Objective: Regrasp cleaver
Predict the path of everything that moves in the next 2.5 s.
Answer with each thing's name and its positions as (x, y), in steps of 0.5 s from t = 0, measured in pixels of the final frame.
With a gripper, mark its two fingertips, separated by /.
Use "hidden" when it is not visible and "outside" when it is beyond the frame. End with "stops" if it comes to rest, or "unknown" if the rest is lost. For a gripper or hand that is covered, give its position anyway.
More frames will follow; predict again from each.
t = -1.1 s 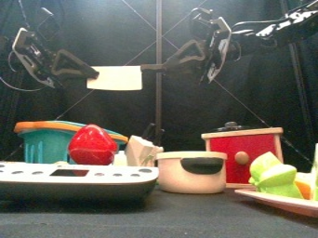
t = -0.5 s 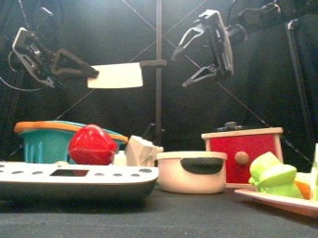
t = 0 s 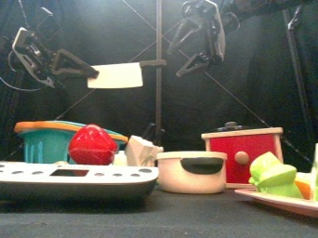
right gripper: (169, 52)/(178, 75) (164, 31)/(167, 57) (160, 52)/(164, 73) (154, 65)/(157, 78) (149, 69)/(151, 77) (149, 68)/(150, 73)

